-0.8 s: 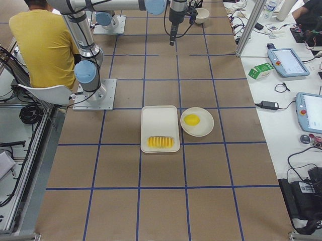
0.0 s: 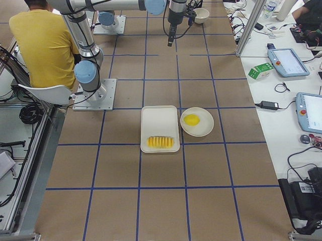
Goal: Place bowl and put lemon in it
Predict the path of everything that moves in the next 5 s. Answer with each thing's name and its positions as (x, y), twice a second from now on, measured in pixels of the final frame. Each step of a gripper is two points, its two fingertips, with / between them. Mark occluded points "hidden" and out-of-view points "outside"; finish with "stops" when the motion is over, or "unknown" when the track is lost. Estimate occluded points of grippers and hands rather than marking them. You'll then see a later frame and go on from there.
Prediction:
white bowl: (201, 16) (201, 16) (201, 16) (200, 16) (198, 16) (197, 16) (196, 15) (196, 15) (195, 15) hidden (178, 50)
yellow lemon: (191, 120) (191, 120) (191, 120) (191, 120) (191, 120) (191, 120) (191, 119) (190, 117) (190, 106) (187, 79) (185, 58)
left gripper: (170, 47)/(170, 44) (177, 67)/(178, 64) (185, 88)/(187, 84) (194, 108)/(194, 104) (194, 116)/(194, 111) (195, 123)/(195, 117) (195, 122)/(194, 116) (194, 121)/(194, 115) (193, 109)/(193, 104) (189, 82)/(190, 77) (185, 60)/(186, 56)
right gripper: outside outside outside (197, 15)/(198, 12) (197, 14)/(197, 11) (196, 13)/(197, 10) (195, 12)/(196, 10) (195, 11)/(195, 9) (190, 17)/(191, 15) (181, 33)/(181, 31) (177, 43)/(177, 41)

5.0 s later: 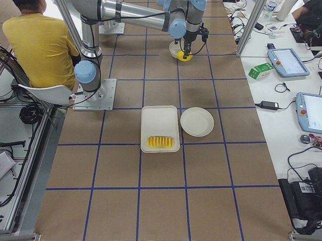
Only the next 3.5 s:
yellow lemon: (185, 56) (183, 51) (182, 46) (181, 46) (180, 49) stops
left gripper: (185, 58)/(186, 54) (184, 53)/(184, 49) (183, 48)/(183, 44) (181, 48)/(181, 44) (180, 51)/(180, 47) (178, 51)/(178, 47) (175, 49)/(175, 46) (172, 47)/(173, 44)

